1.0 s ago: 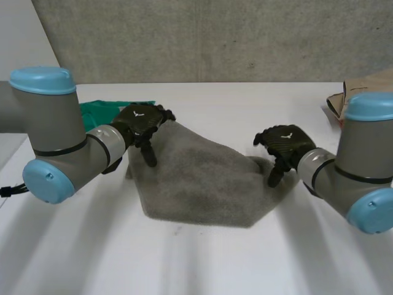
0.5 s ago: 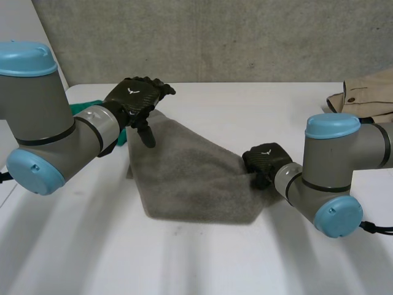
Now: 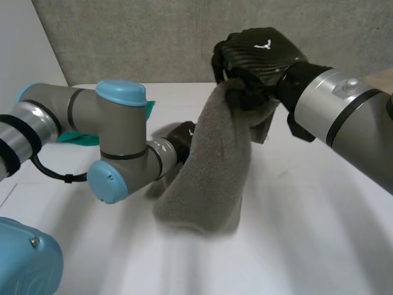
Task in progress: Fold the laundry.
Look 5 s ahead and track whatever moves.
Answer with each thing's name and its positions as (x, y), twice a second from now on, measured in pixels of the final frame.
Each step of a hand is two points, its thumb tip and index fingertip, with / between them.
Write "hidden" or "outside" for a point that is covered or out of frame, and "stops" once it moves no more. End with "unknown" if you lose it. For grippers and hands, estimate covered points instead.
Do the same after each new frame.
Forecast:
gray towel: (210, 165) (208, 174) (198, 173) (195, 171) (196, 154) (187, 157) (190, 52) (204, 110) (208, 140) (209, 147) (209, 148)
left black-gloved robot hand: (186, 162)/(198, 145) (172, 166)/(178, 146) (139, 146)/(149, 93) (125, 200)/(143, 147) (139, 209)/(152, 161) (106, 120)/(109, 103) outside (134, 126)/(139, 107) (135, 154)/(143, 132) (137, 173)/(146, 151) (138, 190)/(149, 169)
right black-gloved robot hand: (230, 98)/(220, 83) (265, 116)/(255, 109) (270, 137)/(259, 88) (236, 194)/(232, 175) (228, 108)/(222, 92) (290, 132)/(275, 111) outside (290, 102)/(277, 86) (298, 157)/(291, 123) (304, 159)/(299, 129) (311, 147)/(305, 127)

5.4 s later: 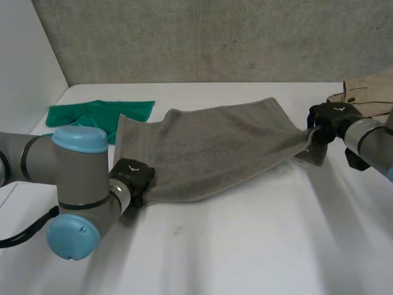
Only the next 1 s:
gray towel: (209, 149) (224, 119) (236, 95)
left black-gloved robot hand: (139, 204)/(150, 183) (121, 120)/(130, 102) (107, 52)/(114, 37)
right black-gloved robot hand: (316, 138)/(309, 126) (349, 78)/(342, 64) (376, 30)/(367, 14)

